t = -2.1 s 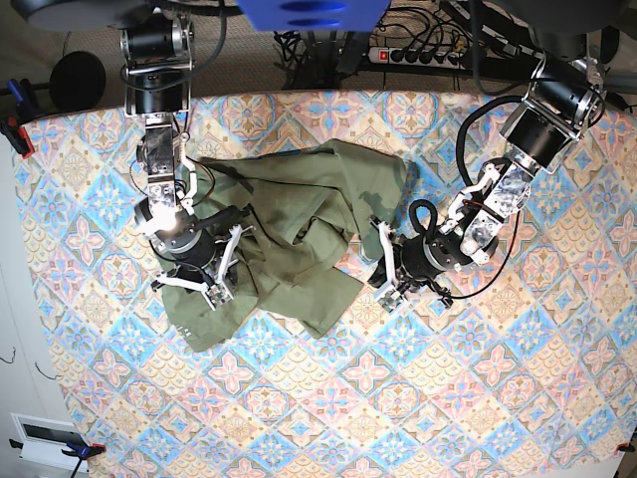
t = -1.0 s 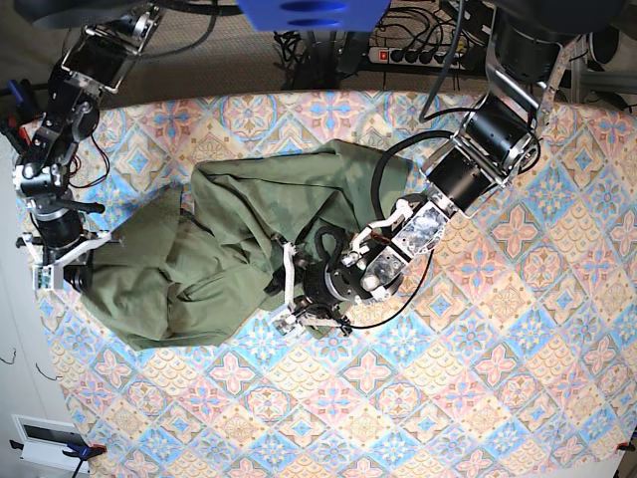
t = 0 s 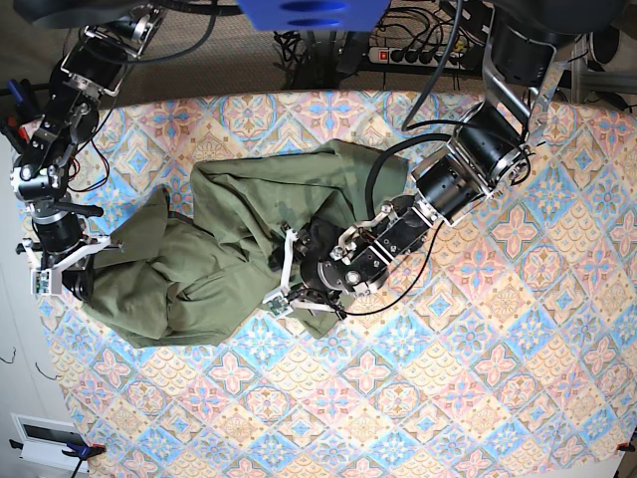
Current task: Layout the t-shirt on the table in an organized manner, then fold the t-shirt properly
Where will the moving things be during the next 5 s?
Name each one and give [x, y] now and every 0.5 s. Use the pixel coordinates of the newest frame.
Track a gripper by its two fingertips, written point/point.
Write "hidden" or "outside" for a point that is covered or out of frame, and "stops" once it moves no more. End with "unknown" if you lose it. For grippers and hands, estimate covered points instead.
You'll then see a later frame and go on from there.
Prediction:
green t-shirt: [249, 244] [249, 244] [249, 244] [249, 244] [249, 244] [249, 244] [256, 252] [282, 276] [306, 336] [299, 421] [279, 410]
robot's left gripper: [294, 287]/[279, 266] [280, 267]/[279, 266] [313, 322]/[313, 321] [319, 308]/[313, 303] [293, 287]/[265, 264] [275, 256]/[259, 240] [287, 314]/[287, 313] [377, 375]/[376, 375] outside outside [478, 401]/[477, 401]
robot's right gripper: [91, 287]/[91, 287] [90, 291]/[89, 291] [88, 293]/[87, 293] [88, 293]/[87, 293] [88, 293]/[87, 293] [88, 295]/[87, 295] [87, 296]/[86, 296] [54, 300]/[54, 300] [42, 364]/[42, 364] outside [26, 360]/[26, 360]

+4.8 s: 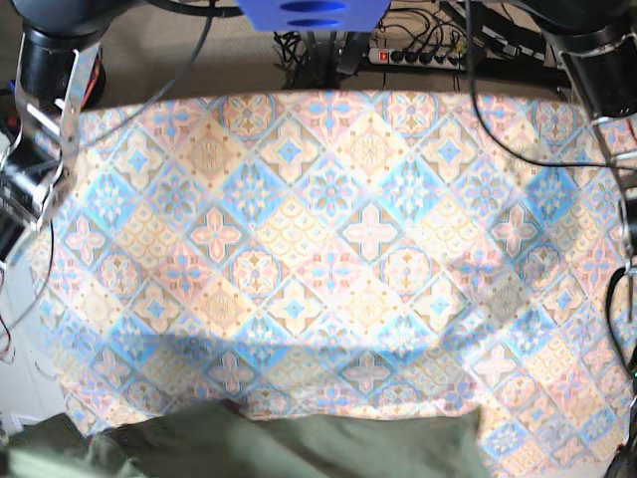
green t-shirt: [289, 463] [269, 349] [272, 309] [276, 270] [278, 240] [274, 243] [269, 247] stops
robot's left gripper: outside [497, 305]/[496, 304] [490, 202]/[489, 202] [485, 150]/[484, 150] [474, 123]/[473, 122] [501, 145]/[500, 145] [495, 178]/[494, 179] [483, 203]/[482, 203] [462, 203]/[446, 204] [497, 186]/[480, 187] [502, 183]/[485, 184]
robot's right gripper: outside [53, 304]/[52, 304] [80, 226]/[79, 226] [77, 161]/[76, 161] [68, 128]/[67, 128] [67, 117]/[66, 117] [58, 160]/[57, 160] [79, 182]/[78, 182] [85, 183]/[74, 180] [80, 162]/[67, 161] [118, 136]/[98, 136]

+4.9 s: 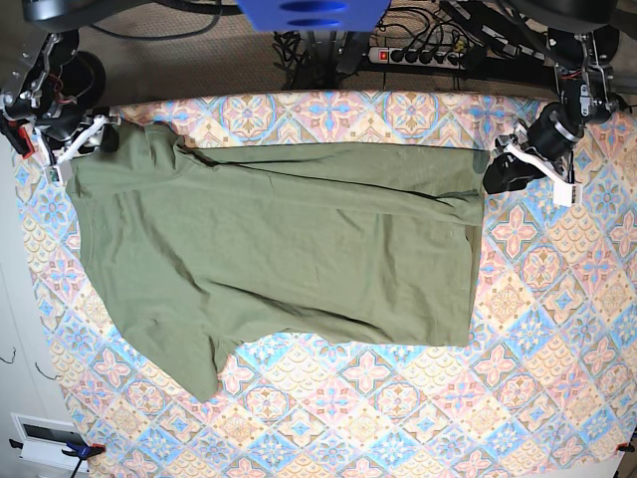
green t-shirt: [265, 249] [265, 249] [265, 249] [268, 251] [269, 251] [269, 251] [269, 251] [269, 251] [269, 252] [279, 250] [295, 245]
robot's left gripper: [502, 181]/[485, 183] [502, 182]/[485, 184] [502, 183]/[485, 184] [494, 181]/[477, 182] [494, 180]/[477, 181] [484, 166]/[467, 166] [470, 139]/[456, 142] [455, 149]/[445, 156] [444, 165]/[444, 165] [455, 165]/[454, 166] [486, 153]/[485, 154]
robot's right gripper: [117, 137]/[97, 138] [140, 124]/[121, 125] [119, 143]/[117, 142] [98, 213]/[96, 212] [143, 241]/[131, 238] [92, 176]/[79, 170] [107, 165]/[95, 158] [108, 166]/[95, 160] [112, 158]/[101, 151] [111, 177]/[103, 168] [111, 170]/[108, 167]

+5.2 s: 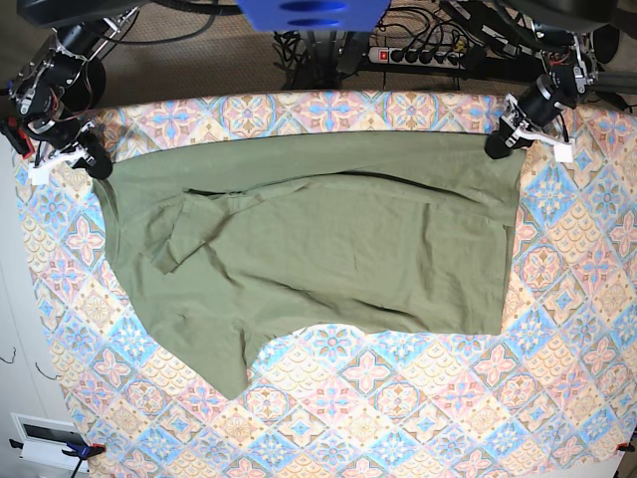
green t-shirt: [303, 242] [305, 229] [303, 208] [304, 201] stops
robot's left gripper: [487, 148]/[487, 149] [486, 128]/[485, 128] [485, 106]/[484, 106] [486, 99]/[478, 105] [547, 94]/[535, 103] [570, 202]/[553, 208] [541, 276]/[525, 286] [509, 277]/[492, 288] [487, 273]/[471, 283] [481, 268]/[473, 272] [529, 263]/[499, 279]
robot's right gripper: [114, 166]/[113, 165] [104, 144]/[103, 144] [100, 117]/[99, 116] [94, 115]/[85, 109] [65, 123]/[55, 116] [92, 200]/[76, 197] [116, 260]/[98, 260] [119, 266]/[102, 265] [119, 265]/[101, 265] [122, 258]/[106, 257] [122, 256]/[106, 255]

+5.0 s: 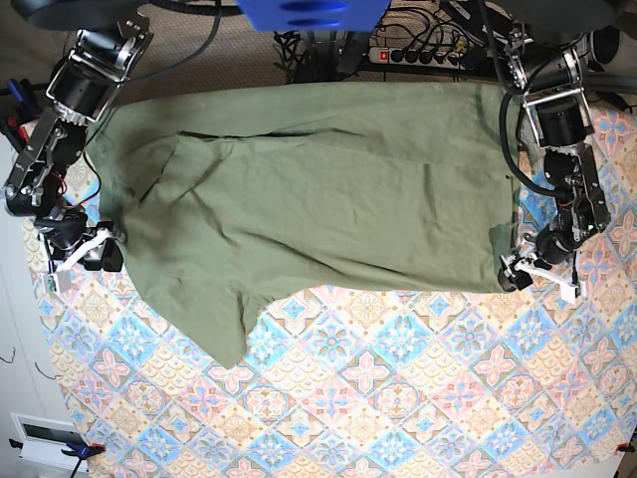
green t-shirt: [304, 201] [304, 201] [304, 201] [304, 201] [304, 201] [304, 201] [304, 201] [302, 202] [297, 201] [295, 171] [290, 160]
robot's left gripper: [529, 263]/[499, 279] [526, 267]/[499, 287] [484, 267]/[470, 274] [474, 269]/[473, 270] [480, 268]/[479, 268] [490, 269]/[488, 270] [489, 266]/[488, 266] [488, 272]/[487, 272] [485, 266]/[484, 266] [504, 218]/[503, 218] [500, 173]/[498, 173]
robot's right gripper: [122, 256]/[106, 255] [122, 256]/[106, 255] [121, 260]/[104, 259] [144, 246]/[127, 246] [142, 282]/[124, 284] [160, 298]/[141, 300] [170, 278]/[158, 281] [155, 295]/[153, 295] [120, 265]/[119, 265] [100, 224]/[98, 224] [103, 193]/[101, 193]

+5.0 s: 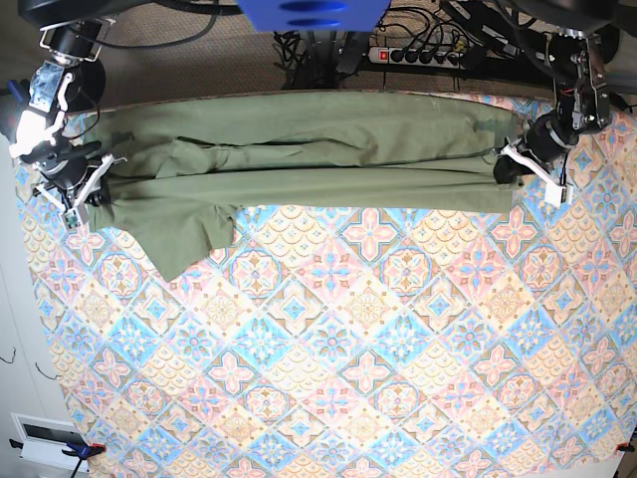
robot's left gripper: [500, 173]/[498, 173] [502, 168]/[486, 170] [511, 190]/[496, 195] [508, 192]/[494, 197] [505, 197]/[491, 202] [503, 196]/[489, 201] [504, 196]/[492, 202] [500, 204]/[487, 210] [501, 204]/[488, 210] [519, 199]/[504, 204] [524, 167]/[497, 171]
robot's right gripper: [103, 193]/[101, 193] [84, 198]/[68, 202] [131, 237]/[114, 244] [150, 268]/[132, 273] [172, 246]/[156, 252] [171, 237]/[171, 237] [158, 227]/[158, 227] [155, 159]/[154, 159] [161, 124]/[160, 125] [132, 136]/[117, 144] [146, 161]/[130, 170]

